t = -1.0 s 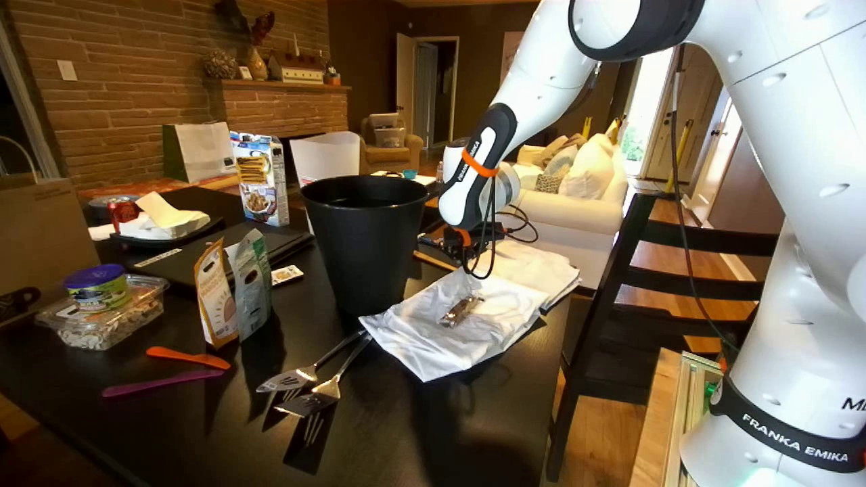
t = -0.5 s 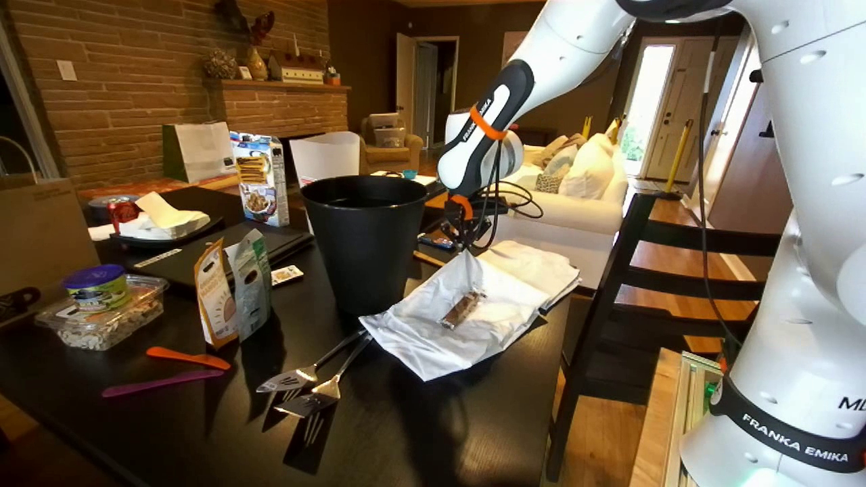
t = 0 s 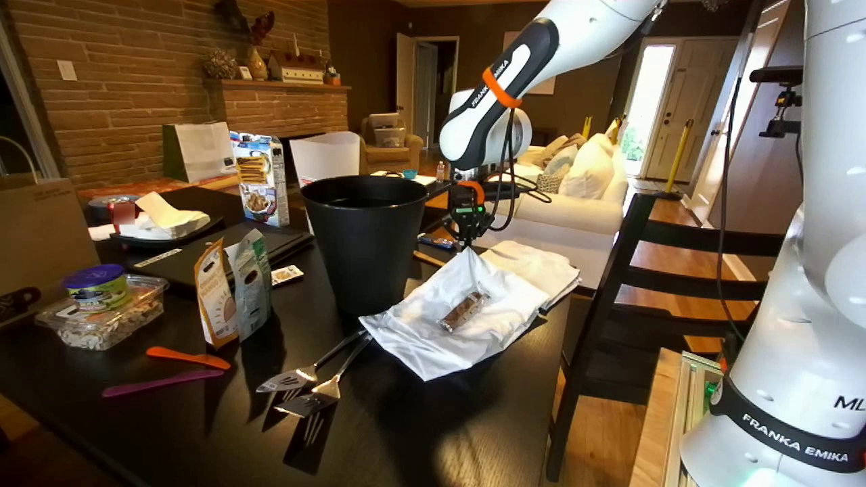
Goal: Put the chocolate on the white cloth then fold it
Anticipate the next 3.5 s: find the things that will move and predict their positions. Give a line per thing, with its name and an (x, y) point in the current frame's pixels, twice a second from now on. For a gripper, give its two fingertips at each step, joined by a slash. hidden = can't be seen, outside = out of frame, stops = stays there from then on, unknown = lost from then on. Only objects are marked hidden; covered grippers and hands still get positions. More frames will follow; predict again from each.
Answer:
white cloth: (457, 315) (458, 318) (474, 323) (480, 333) (480, 338) stops
wrapped chocolate bar: (464, 310) (469, 318) (482, 327) (486, 333) hidden hidden hidden hidden
gripper: (468, 252)/(467, 252) (474, 263)/(472, 264) (498, 267)/(497, 267) (515, 286)/(515, 287) (531, 305)/(529, 307) (535, 298)/(528, 307) (513, 259)/(499, 266) (499, 227)/(483, 231)

